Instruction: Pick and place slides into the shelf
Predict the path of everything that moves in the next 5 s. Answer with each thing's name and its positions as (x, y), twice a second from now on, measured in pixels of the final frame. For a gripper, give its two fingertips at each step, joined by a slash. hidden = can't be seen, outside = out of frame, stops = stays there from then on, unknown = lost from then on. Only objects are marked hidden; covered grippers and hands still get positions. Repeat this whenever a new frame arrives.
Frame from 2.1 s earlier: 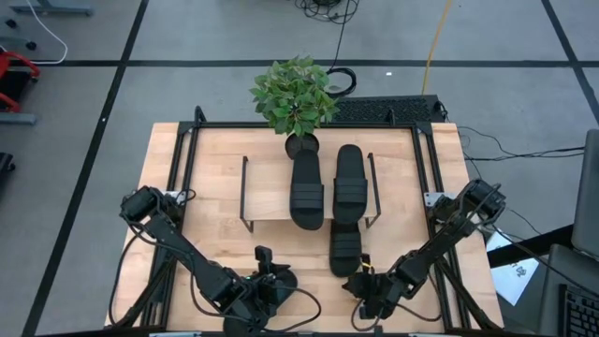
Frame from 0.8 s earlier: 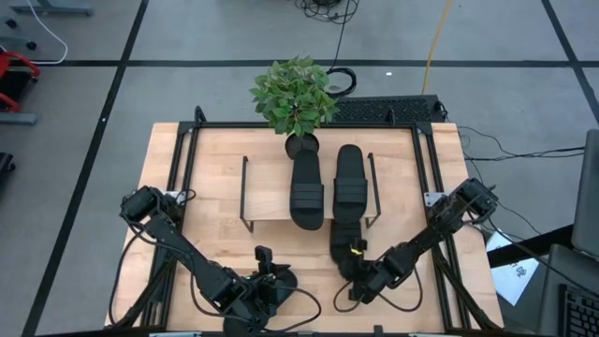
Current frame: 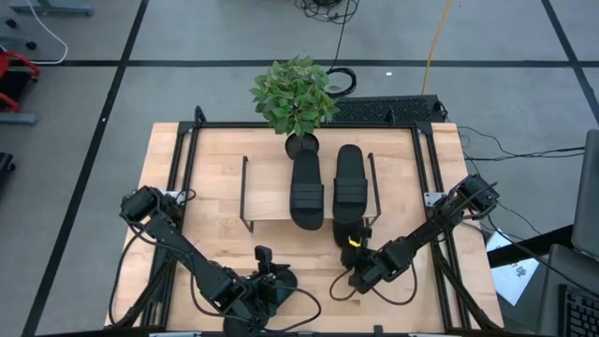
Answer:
black slide sandal: (259, 303) (259, 303) (259, 303) (259, 303) (259, 303) (259, 303) (259, 303) (259, 303) (264, 300) (266, 299) (275, 288)
robot's left gripper: (291, 265)/(291, 273) (290, 267)/(290, 275) (274, 274)/(272, 281) (256, 265)/(256, 273) (240, 294)/(239, 303) (229, 335)/outside (232, 324)/(231, 333) (238, 312)/(233, 332) (245, 304)/(238, 323) (253, 296)/(246, 313) (261, 287)/(256, 300)
robot's right gripper: (343, 251)/(343, 251) (349, 277)/(349, 277) (363, 262)/(363, 262) (364, 262)/(364, 262) (349, 282)/(349, 282) stops

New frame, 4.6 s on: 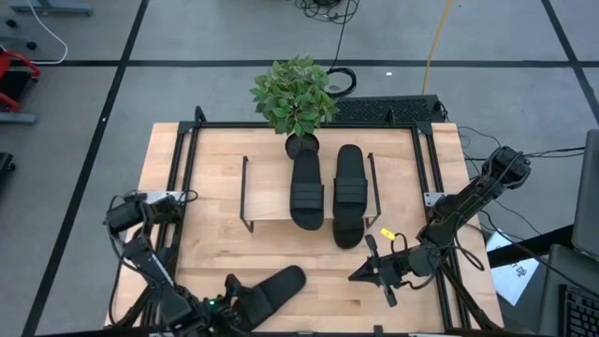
black slide sandal: (267, 299) (277, 286) (287, 273) (297, 260) (305, 251) (295, 242) (299, 241) (303, 240) stops
robot's left gripper: (255, 292)/(249, 309) (260, 290)/(258, 297) (267, 287)/(267, 287) (284, 256)/(284, 256) (291, 249)/(291, 249) (283, 239)/(283, 239) (288, 236)/(288, 236) (298, 247)/(300, 255) (293, 255)/(293, 269) (292, 292)/(292, 293) (302, 289)/(302, 289)

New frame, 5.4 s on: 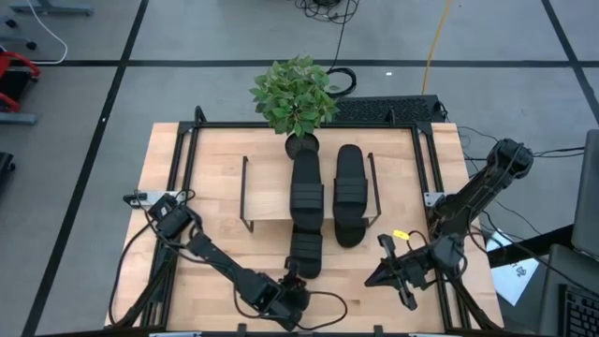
black slide sandal: (306, 240) (306, 240) (306, 240) (307, 233) (307, 221) (307, 214) stops
robot's left gripper: (306, 283)/(306, 283) (304, 285)/(304, 285) (306, 287)/(306, 287) (311, 274)/(311, 274) (309, 262)/(309, 262) (310, 251)/(310, 251) (310, 253)/(310, 253) (308, 280)/(308, 280) (313, 256)/(313, 256) (269, 228)/(269, 228) (237, 194)/(237, 194)
robot's right gripper: (365, 285)/(365, 285) (365, 285)/(365, 285) (365, 285)/(365, 285) (365, 285)/(365, 285) (364, 285)/(364, 285) (364, 285)/(364, 285) (364, 285)/(364, 285) (362, 286)/(362, 286) (359, 268)/(359, 268) (391, 219)/(391, 219) (388, 218)/(388, 218)

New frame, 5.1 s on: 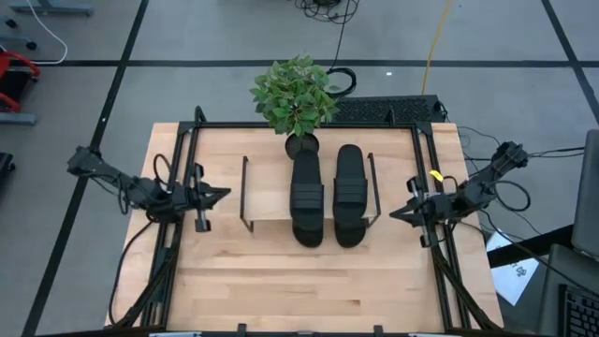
robot's right gripper: (390, 215)/(390, 215) (389, 207)/(389, 207) (394, 194)/(394, 194) (390, 184)/(390, 184) (387, 196)/(387, 196) (379, 209)/(379, 209) stops

